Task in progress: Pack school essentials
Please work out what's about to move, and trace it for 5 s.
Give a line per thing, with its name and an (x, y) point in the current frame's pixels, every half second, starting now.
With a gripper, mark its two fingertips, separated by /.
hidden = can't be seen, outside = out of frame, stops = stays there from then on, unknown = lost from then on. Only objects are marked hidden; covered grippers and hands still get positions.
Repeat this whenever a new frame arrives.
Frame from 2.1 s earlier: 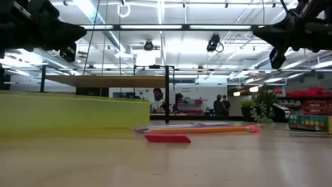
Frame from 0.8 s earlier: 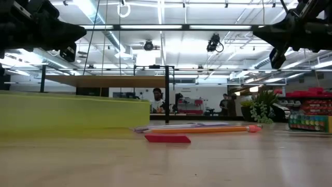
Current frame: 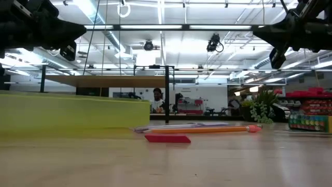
left gripper: (86, 29)/(85, 32) (87, 30)/(87, 33) (94, 28)/(94, 31) (108, 32)/(108, 42) (126, 41)/(123, 54) (147, 60)/(141, 71) (164, 77)/(155, 85) (176, 92)/(165, 96) (178, 99)/(168, 102) (182, 108)/(172, 110) (187, 119)/(177, 120)

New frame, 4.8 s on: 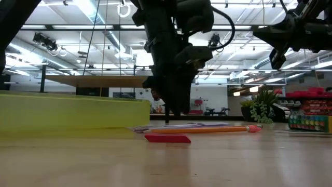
light purple pen: (167, 128) (167, 128) (164, 127) (174, 119) (183, 110) (190, 93) (162, 69) (111, 71) (64, 90) hidden hidden
left gripper: (186, 114)/(177, 116) (189, 128)/(177, 125) (184, 128)/(179, 127) (193, 119)/(188, 117) (201, 109)/(197, 108) (209, 92)/(204, 91) (178, 70)/(174, 70) (133, 72)/(129, 72) (93, 93)/(89, 92) (87, 108)/(84, 106) (81, 113)/(79, 110)

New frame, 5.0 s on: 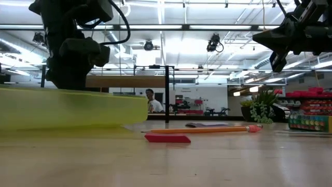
left gripper: (81, 113)/(79, 110) (106, 87)/(104, 88) (90, 106)/(91, 105) (83, 119)/(86, 116) (83, 122)/(86, 119) (100, 113)/(102, 111) (129, 98)/(129, 96) (158, 82)/(156, 81) (197, 99)/(190, 101) (227, 107)/(217, 109) (234, 121)/(223, 121)
right gripper: (253, 36)/(253, 39) (253, 36)/(253, 39) (253, 37)/(253, 40) (253, 37)/(253, 40) (253, 38)/(253, 41) (253, 39)/(253, 42) (253, 39)/(253, 42) (253, 39)/(253, 42) (253, 40)/(253, 43) (253, 42)/(253, 45) (253, 43)/(253, 46)

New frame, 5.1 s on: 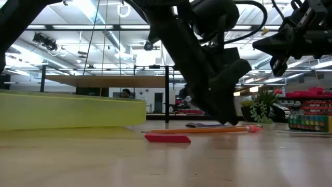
orange pencil with silver ferrule: (222, 127) (222, 127) (223, 127) (224, 127) (224, 128) (219, 127) (215, 127) stops
left gripper: (235, 125)/(224, 124) (230, 125)/(222, 124) (232, 128)/(222, 126) (230, 128)/(223, 127) (228, 128)/(224, 127) (222, 124)/(219, 123) (214, 106)/(211, 106) (204, 84)/(201, 83) (204, 74)/(201, 73) (225, 84)/(222, 85) (247, 96)/(243, 97)
right gripper: (253, 44)/(253, 47) (253, 45)/(253, 48) (253, 45)/(253, 48) (253, 45)/(253, 48) (253, 45)/(253, 48) (253, 45)/(253, 48) (253, 46)/(253, 49) (253, 47)/(254, 50) (253, 49)/(254, 52) stops

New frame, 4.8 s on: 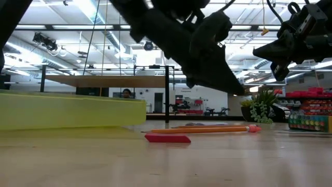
left gripper: (244, 94)/(240, 94) (252, 101)/(248, 102) (256, 104)/(252, 105) (253, 106)/(250, 107) (251, 107)/(248, 109) (252, 111)/(248, 112) (255, 118)/(250, 117) (261, 129)/(254, 125) (261, 131)/(254, 127) (260, 131)/(254, 128) (258, 130)/(255, 128)

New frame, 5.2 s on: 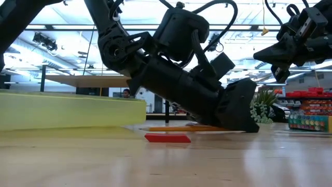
orange pencil with pink eraser cap: (200, 129) (208, 112) (216, 96) (217, 65) (209, 42) (198, 38) (187, 34) (167, 31) (145, 27) (129, 22) (113, 17)
left gripper: (258, 130)/(255, 128) (266, 115)/(264, 113) (274, 99)/(272, 97) (270, 64)/(267, 63) (259, 43)/(257, 42) (252, 44)/(250, 42) (243, 45)/(240, 44) (225, 51)/(222, 50) (201, 53)/(199, 52) (179, 45)/(176, 44) (156, 37)/(154, 37)
right gripper: (254, 55)/(254, 58) (254, 55)/(254, 58) (254, 55)/(254, 58) (254, 56)/(254, 59) (254, 57)/(255, 60) (254, 59)/(255, 62) (255, 60)/(255, 63) stops

